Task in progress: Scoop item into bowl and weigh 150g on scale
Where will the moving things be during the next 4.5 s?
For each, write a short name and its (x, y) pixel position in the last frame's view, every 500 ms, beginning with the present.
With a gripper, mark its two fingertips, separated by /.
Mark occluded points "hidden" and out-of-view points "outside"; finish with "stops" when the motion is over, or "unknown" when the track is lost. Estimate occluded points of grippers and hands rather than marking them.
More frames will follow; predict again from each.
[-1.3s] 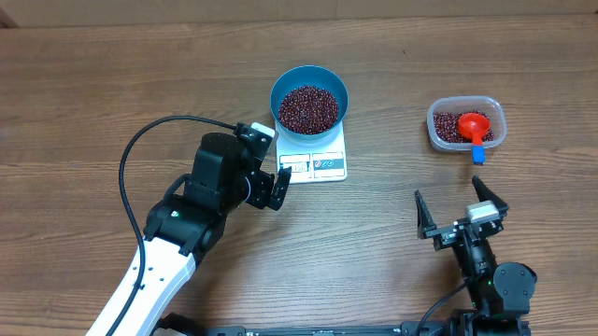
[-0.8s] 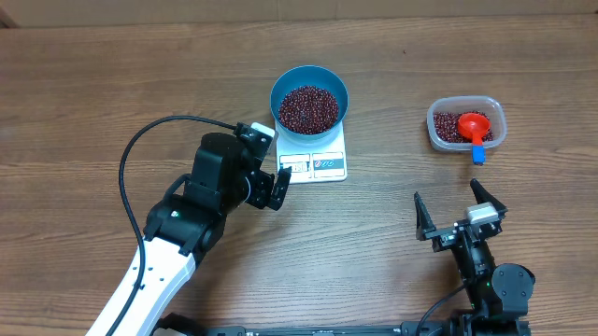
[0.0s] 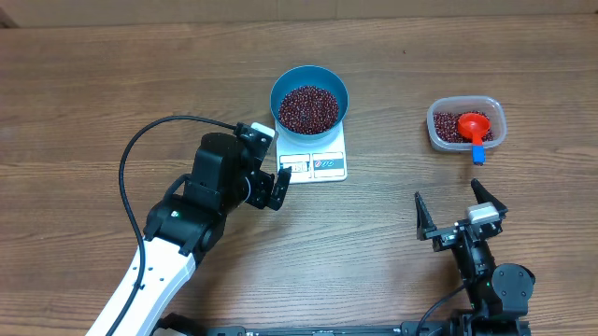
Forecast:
robot's left gripper: (245, 151)/(289, 171) (235, 151)/(281, 168) (161, 138)/(218, 144) (142, 177)/(199, 177) (152, 189)/(205, 189) (158, 197)/(209, 196) stops

